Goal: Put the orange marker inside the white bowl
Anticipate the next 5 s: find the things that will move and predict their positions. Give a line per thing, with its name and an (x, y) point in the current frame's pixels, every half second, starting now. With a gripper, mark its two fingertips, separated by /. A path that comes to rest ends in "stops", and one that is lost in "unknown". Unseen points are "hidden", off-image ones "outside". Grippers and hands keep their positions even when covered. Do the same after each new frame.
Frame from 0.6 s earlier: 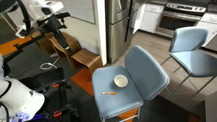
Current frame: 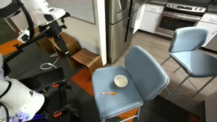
orange marker: (108, 93) (108, 93) (108, 93) (108, 93) (108, 93) (108, 93) (108, 93) (108, 93) (108, 93) (109, 93) (108, 88)
gripper: (71, 56)/(67, 49) (73, 53)/(69, 46) (95, 63)/(89, 54) (110, 73)/(105, 63) (108, 81)/(105, 72) (110, 88)/(108, 79) (112, 91)/(110, 82) (111, 94)/(111, 85) (110, 95)/(110, 88) (110, 94)/(110, 92) (110, 90)/(110, 89)

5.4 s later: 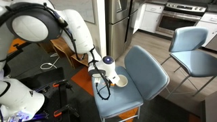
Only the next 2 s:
orange marker: (108, 84) (110, 79) (116, 77) (119, 77) (120, 79)
gripper: (110, 85)/(110, 84) (111, 80)/(111, 79) (118, 78)/(117, 76) (120, 78)/(119, 77) (122, 78)/(121, 76)

